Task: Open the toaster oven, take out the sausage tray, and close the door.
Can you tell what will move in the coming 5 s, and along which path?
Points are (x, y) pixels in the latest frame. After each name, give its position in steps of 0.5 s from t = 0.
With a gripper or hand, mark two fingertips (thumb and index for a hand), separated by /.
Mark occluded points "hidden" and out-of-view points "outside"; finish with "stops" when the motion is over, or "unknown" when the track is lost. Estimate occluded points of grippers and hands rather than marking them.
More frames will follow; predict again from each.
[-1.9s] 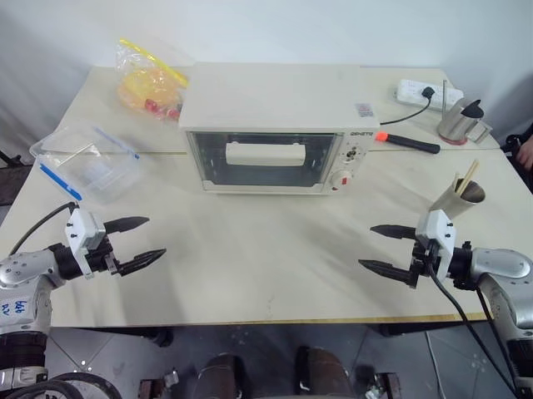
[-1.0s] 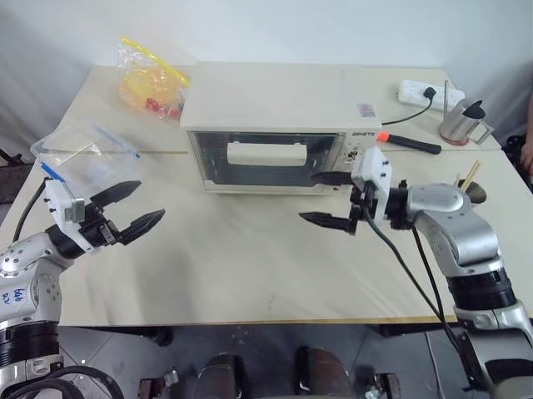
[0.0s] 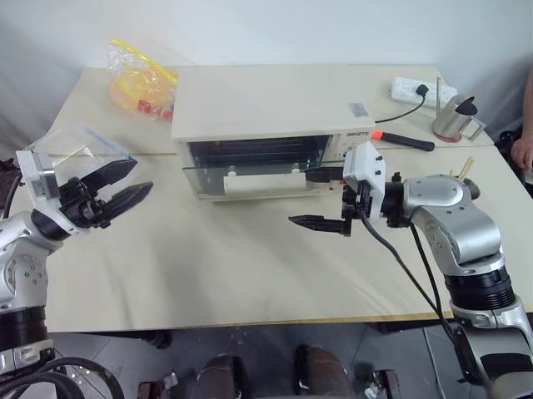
glass oven door with white handle: (260, 180) (258, 186) (266, 194) (268, 199) (270, 222) (272, 226) (267, 227) stops
metal baking tray: (257, 143) (255, 144) (261, 144) (263, 143) (268, 142) (270, 141) (265, 141) (263, 141) (263, 142) (262, 145) (260, 151)
red sausage: (217, 138) (214, 139) (220, 139) (222, 138) (226, 137) (229, 136) (222, 136) (221, 136) (221, 137) (219, 139) (216, 146)
left gripper: (137, 161)/(153, 183) (174, 165)/(176, 169) (211, 176)/(212, 180) (221, 180)/(222, 184) (224, 215)/(225, 218) (230, 211)/(231, 214) (197, 179)/(224, 200) (181, 174)/(214, 196) (178, 171)/(212, 191) (189, 154)/(221, 174) (197, 146)/(227, 167)
right gripper: (298, 173)/(288, 218) (296, 179)/(284, 224) (303, 190)/(288, 234) (317, 217)/(303, 249) (367, 193)/(350, 228) (319, 179)/(298, 204) (278, 158)/(272, 178) (270, 149)/(269, 164) (268, 146)/(269, 155) (267, 150)/(268, 155) (265, 163)/(266, 167)
human hand: (513, 156)/(523, 167) (504, 152)/(514, 161) outside outside outside outside outside outside outside outside outside

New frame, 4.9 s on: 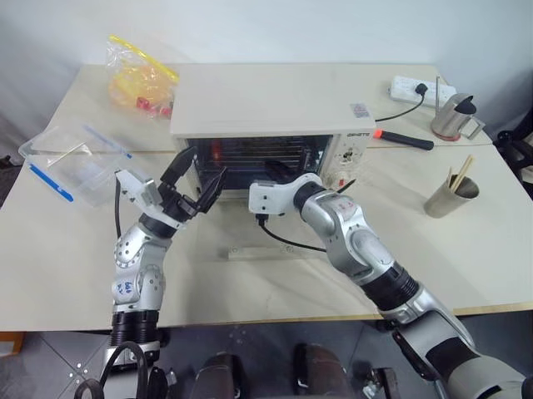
metal baking tray: (259, 150) (263, 156) (267, 162) (269, 174) (272, 185) (271, 187) (266, 190) (262, 196) (261, 198) (263, 203) (262, 219)
red sausage: (216, 145) (217, 152) (220, 160) (223, 172) (225, 184) (222, 188) (220, 191) (222, 197) (237, 198) (244, 209) (230, 233)
left gripper: (197, 146)/(227, 167) (200, 145)/(229, 167) (199, 148)/(226, 173) (195, 152)/(219, 179) (181, 156)/(202, 179) (178, 179)/(184, 190) (189, 195)/(187, 202) (204, 199)/(200, 209) (213, 205)/(209, 214) (218, 213)/(215, 220) (220, 225)/(217, 232)
right gripper: (265, 160)/(266, 165) (267, 173)/(267, 178) (271, 181)/(272, 186) (278, 191)/(279, 197) (285, 202)/(287, 208) (286, 205)/(287, 211) (283, 207)/(285, 213) (280, 212)/(281, 218) (279, 218)/(280, 223) (279, 225)/(281, 230) (278, 234)/(279, 245)

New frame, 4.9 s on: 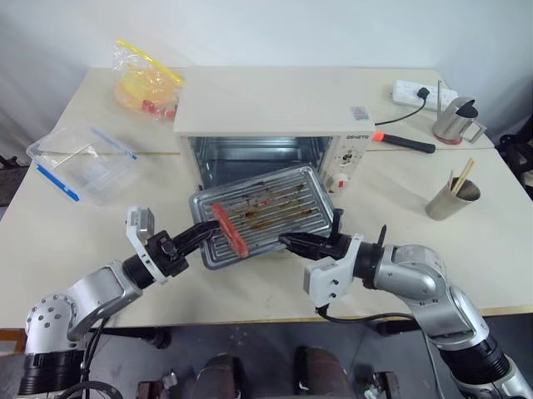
glass oven door with white handle: (266, 227) (266, 227) (266, 227) (267, 227) (268, 228) (267, 222) (267, 195) (268, 166) stops
metal baking tray: (261, 216) (264, 229) (256, 234) (218, 245) (157, 261) (100, 273) (89, 276) (125, 265) (185, 249) (253, 231) (275, 240)
red sausage: (230, 230) (230, 243) (221, 251) (189, 268) (139, 294) (88, 313) (79, 315) (108, 296) (154, 267) (215, 240) (266, 240)
left gripper: (220, 222)/(217, 229) (223, 237)/(220, 244) (214, 247)/(212, 253) (181, 268)/(182, 274) (129, 299)/(133, 303) (77, 320)/(82, 323) (68, 322)/(74, 325) (99, 300)/(103, 304) (145, 266)/(147, 271) (208, 234)/(207, 240) (238, 230)/(232, 236)
right gripper: (279, 235)/(280, 240) (277, 229)/(275, 263) (310, 222)/(312, 271) (345, 223)/(347, 255) (352, 234)/(351, 243) (336, 238)/(336, 241) (325, 207)/(325, 211) (337, 183)/(340, 198) (361, 191)/(370, 228) (393, 195)/(400, 241) (398, 211)/(404, 257)

